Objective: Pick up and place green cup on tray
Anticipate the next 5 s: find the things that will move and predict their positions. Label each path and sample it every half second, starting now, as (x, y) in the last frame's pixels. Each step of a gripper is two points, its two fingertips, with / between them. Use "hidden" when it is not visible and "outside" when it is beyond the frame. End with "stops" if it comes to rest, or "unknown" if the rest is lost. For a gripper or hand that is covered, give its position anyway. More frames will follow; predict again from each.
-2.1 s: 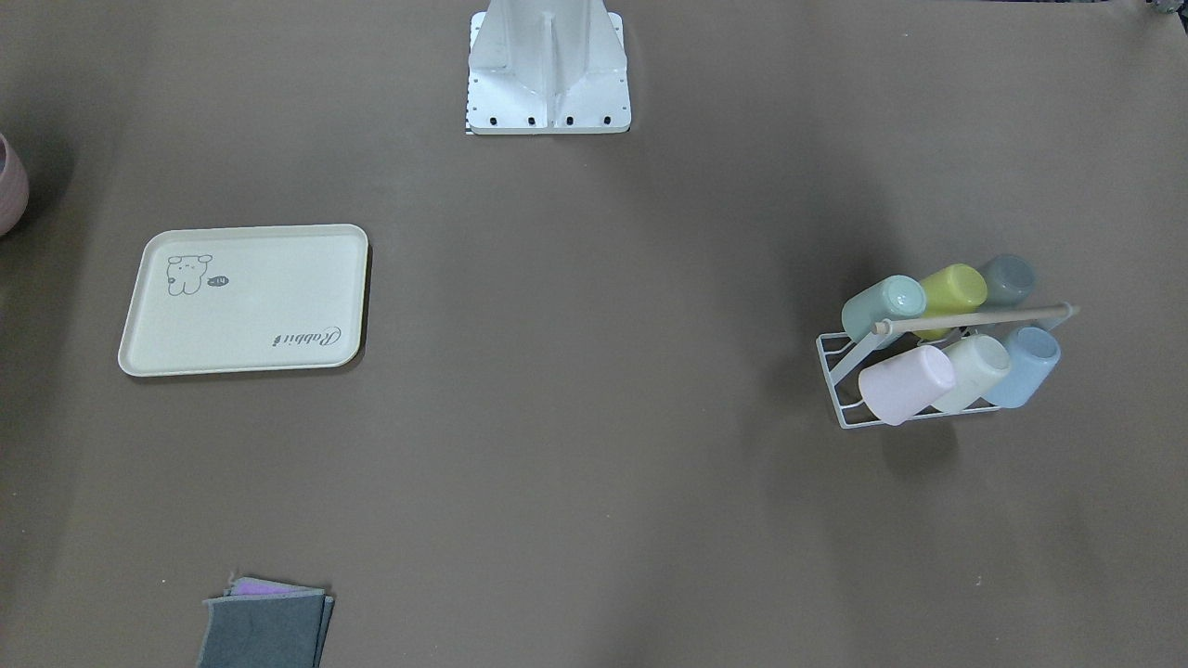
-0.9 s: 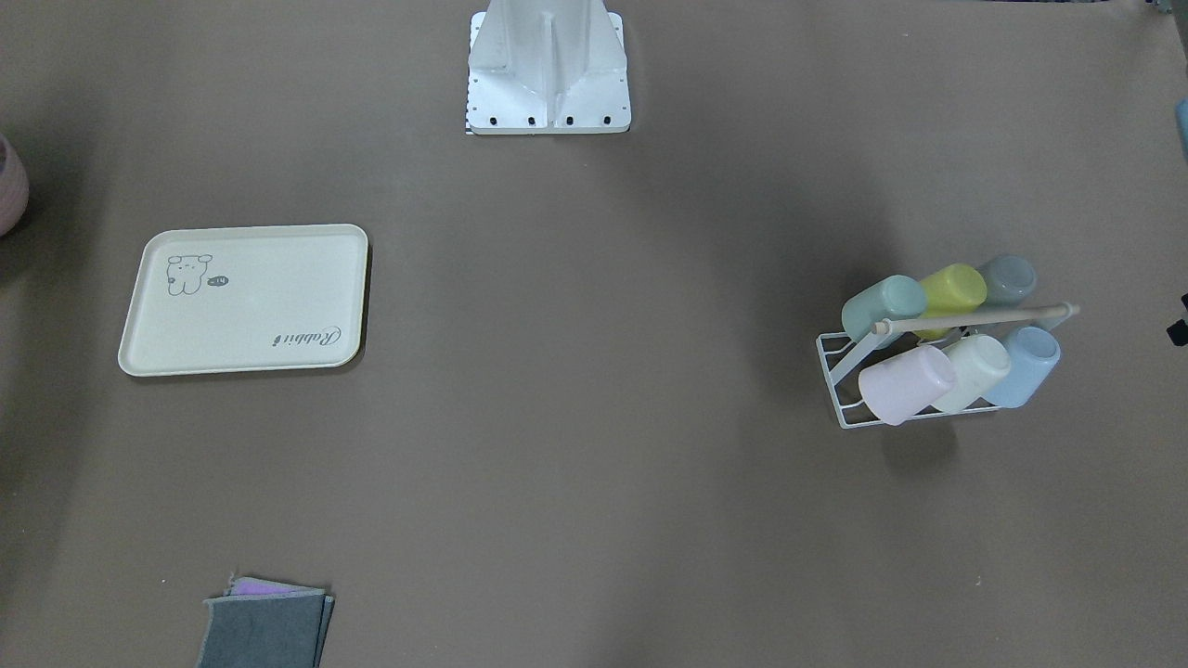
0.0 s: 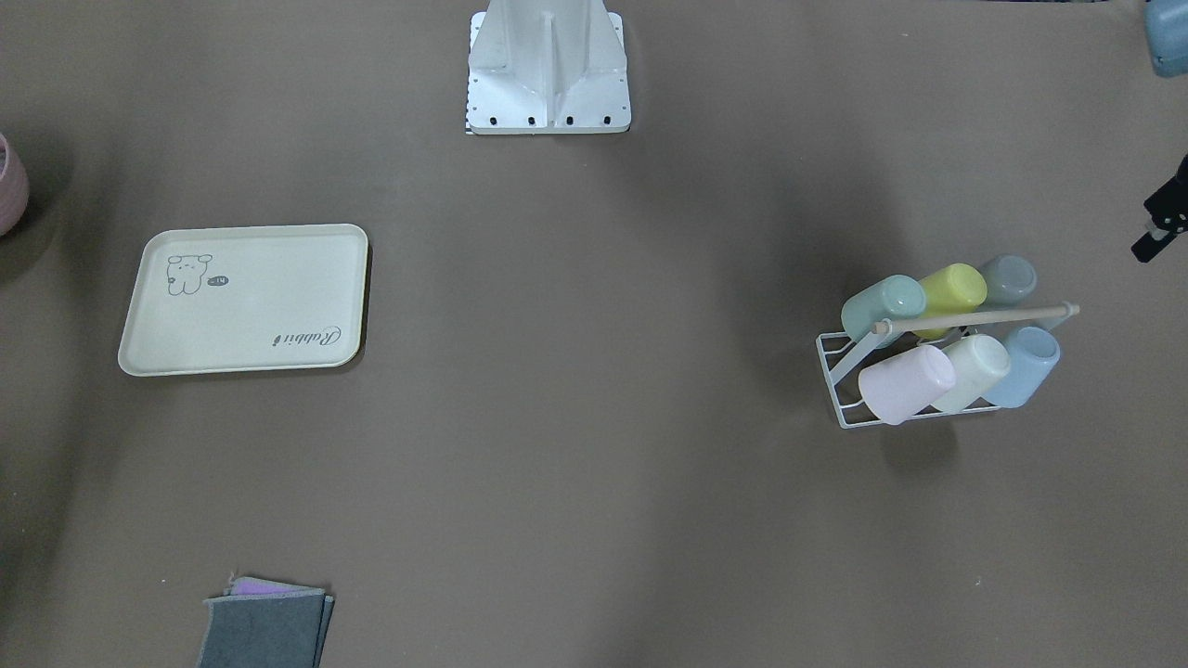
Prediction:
robot's left gripper: outside/(1123, 235) (1087, 206)/(1020, 195) (1003, 201)/(940, 199) (966, 196)/(902, 198) (957, 202)/(886, 206) (978, 196)/(902, 205) (997, 183)/(917, 198) (1004, 179)/(926, 197) (992, 180)/(954, 193) (979, 175)/(1004, 181) (962, 176)/(1031, 167)
robot's right gripper: outside (30, 285)/outside (67, 286)/outside (108, 300)/(42, 291) (139, 321)/(78, 314) (150, 320)/(99, 315) (148, 309)/(101, 305) (153, 309)/(116, 306) (156, 309)/(127, 307) stops

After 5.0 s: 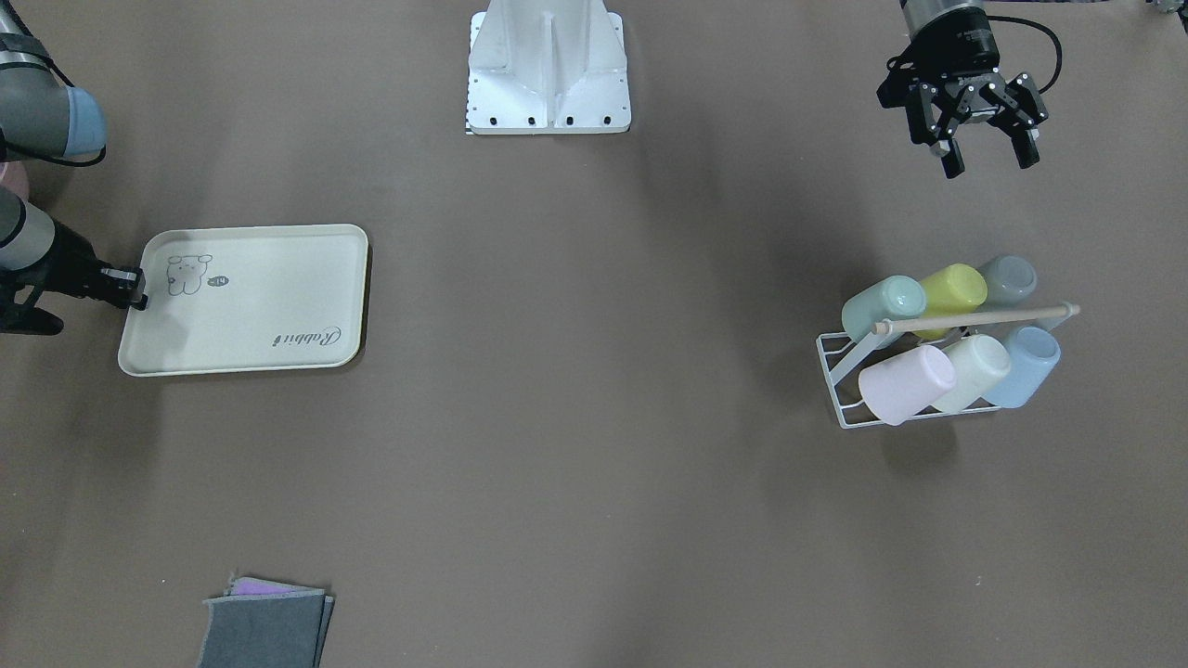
white rabbit tray: (245, 299) (245, 304) (245, 309) (253, 310) (279, 306) (322, 305) (364, 305) (435, 307) (523, 311) (554, 309) (585, 306)
robot's left gripper: (962, 176)/(1031, 167) (897, 220)/(968, 207) (863, 230)/(928, 222) (821, 242)/(881, 238) (802, 254)/(861, 251) (831, 250)/(889, 246) (829, 250)/(887, 247) (829, 255)/(887, 251) (835, 271)/(893, 265) (841, 279)/(898, 272) (837, 289)/(894, 281)
robot's right gripper: (150, 306)/(133, 304) (144, 305)/(133, 304) (141, 305)/(138, 305) (147, 302)/(144, 302) (155, 293)/(152, 294) (177, 302)/(174, 302) (227, 305)/(224, 306) (319, 301)/(316, 302) (388, 318)/(385, 319) (440, 317)/(436, 318) (464, 312)/(461, 312)

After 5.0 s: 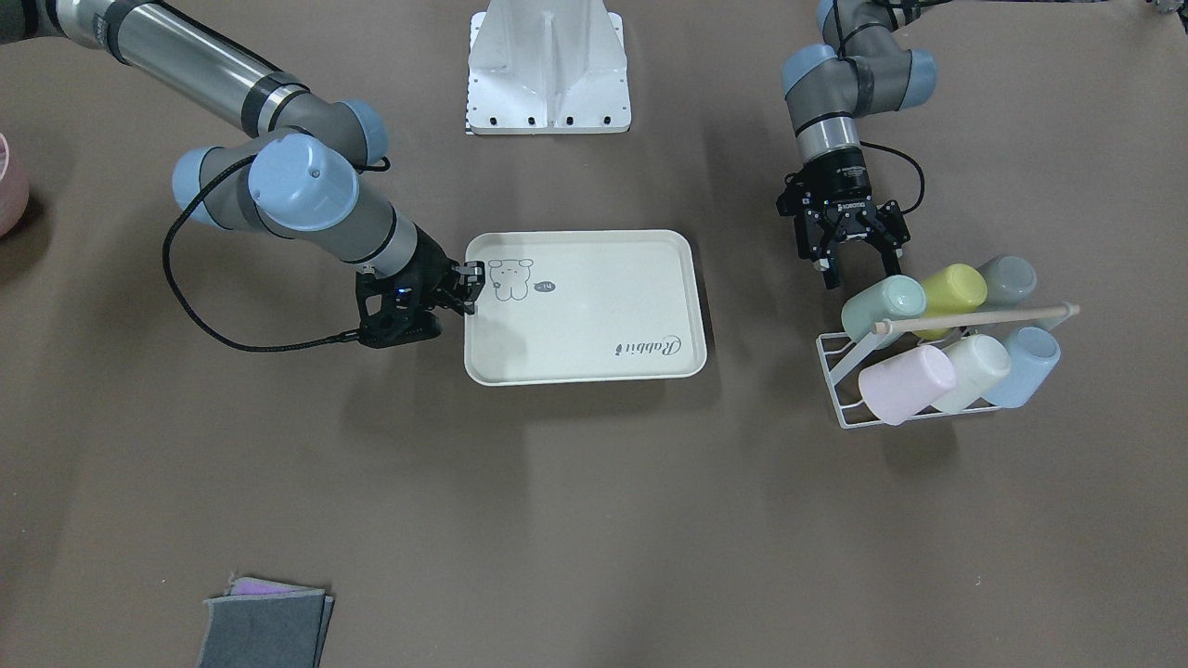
green cup: (884, 308) (884, 308) (884, 308) (884, 308) (884, 308) (884, 308) (884, 307) (885, 306) (898, 296) (920, 277) (927, 261)
robot's left gripper: (837, 289)/(894, 281) (838, 294)/(894, 286) (844, 300)/(901, 291) (844, 315)/(900, 304) (840, 325)/(895, 313) (842, 326)/(896, 314) (848, 327)/(896, 317) (851, 325)/(897, 316) (866, 311)/(914, 302) (884, 295)/(932, 286) (897, 274)/(947, 267)
robot's right gripper: (464, 312)/(461, 312) (462, 319)/(459, 319) (477, 315)/(445, 322) (455, 326)/(394, 337) (375, 334)/(311, 350) (295, 329)/(227, 348) (207, 322)/(132, 343) (85, 295)/(2, 312) outside outside outside

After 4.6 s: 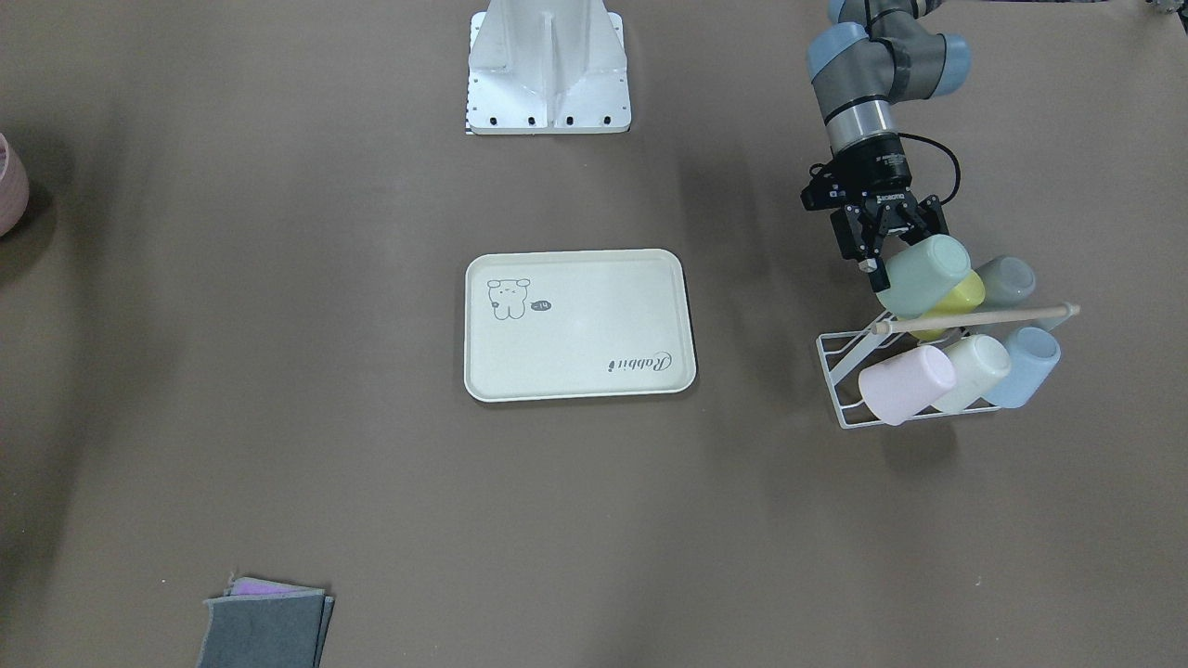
green cup: (923, 275) (928, 259) (934, 244) (928, 238) (918, 235) (907, 231) (876, 229) (842, 229) (818, 228) (822, 228) (829, 227)
robot's left gripper: (886, 292)/(934, 284) (900, 271)/(949, 264) (899, 252)/(941, 253) (900, 243)/(914, 253) (899, 235)/(894, 249) (896, 228)/(872, 243) (855, 225)/(816, 236) (833, 230)/(792, 237) (827, 228)/(784, 235) (832, 228)/(788, 236) (846, 229)/(798, 236)

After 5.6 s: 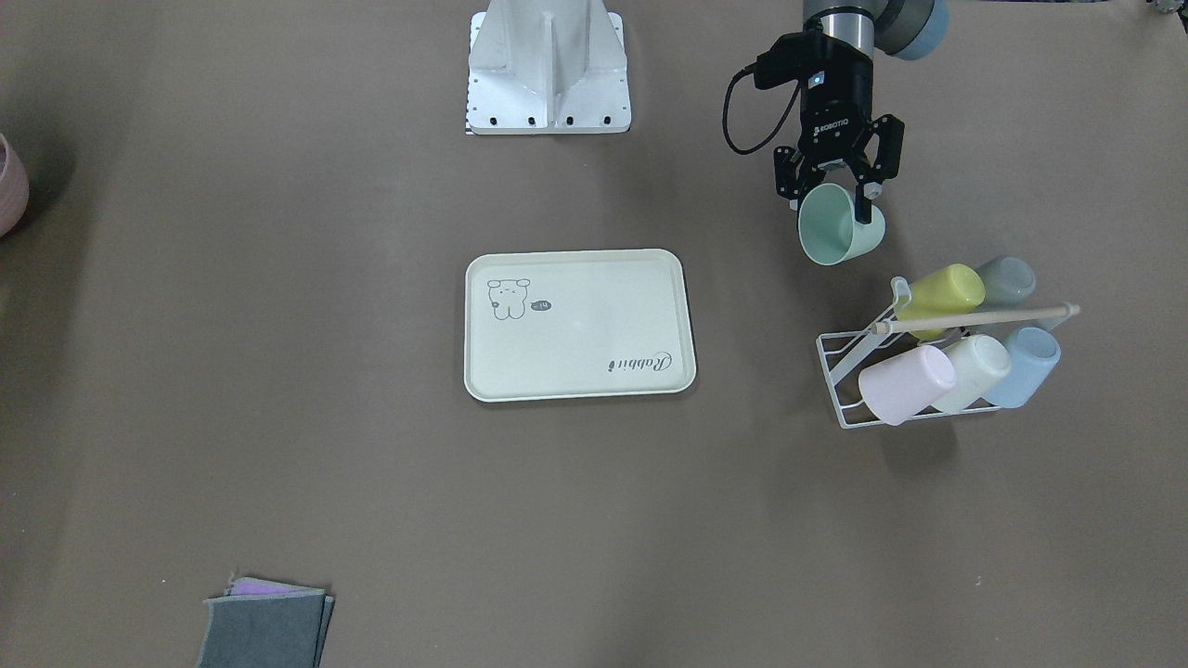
green cup: (839, 225) (834, 225) (820, 228) (785, 238) (751, 249) (691, 271) (621, 297) (604, 315) (609, 330) (617, 332) (625, 336)
robot's left gripper: (862, 222)/(807, 231) (865, 219)/(804, 230) (847, 223)/(792, 234) (831, 235)/(776, 242) (793, 248)/(739, 249) (695, 280)/(644, 278) (634, 301)/(583, 298) (626, 319)/(577, 316) (631, 332)/(583, 329) (639, 333)/(590, 333) (650, 339)/(602, 340)

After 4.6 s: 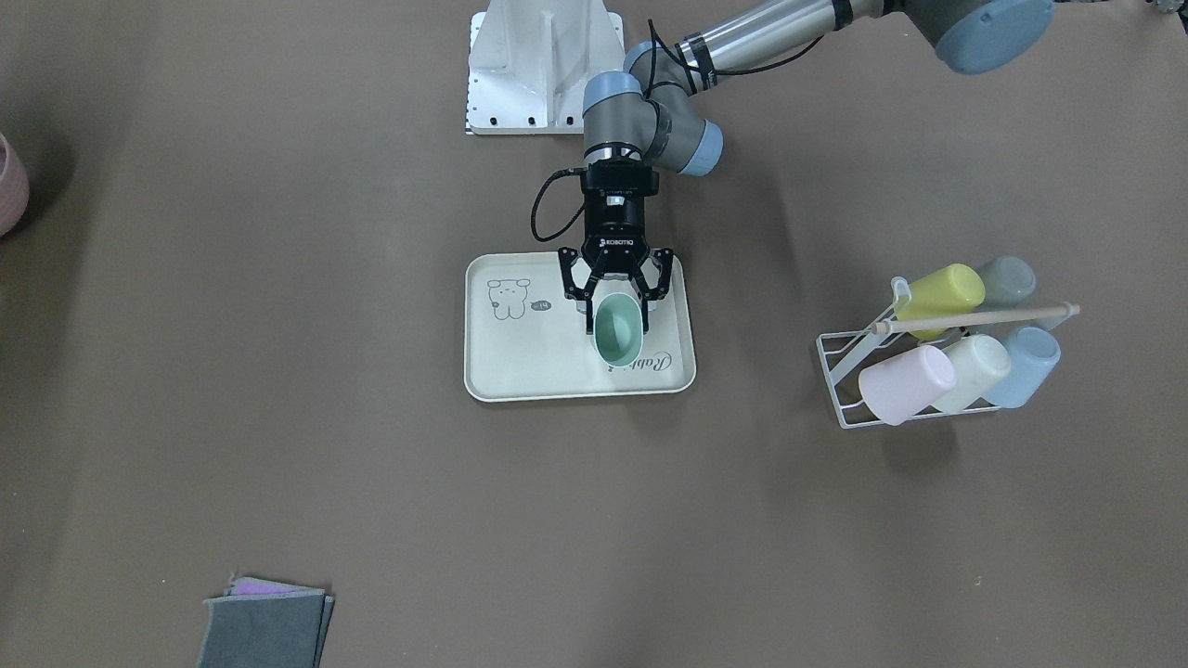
robot's left gripper: (641, 333)/(592, 333) (652, 339)/(604, 341) (657, 344)/(610, 346) (658, 343)/(611, 346) (659, 341)/(609, 344) (658, 337)/(602, 340) (657, 332)/(600, 335) (659, 329)/(598, 332) (662, 320)/(596, 322) (676, 294)/(603, 293) (724, 260)/(648, 254)

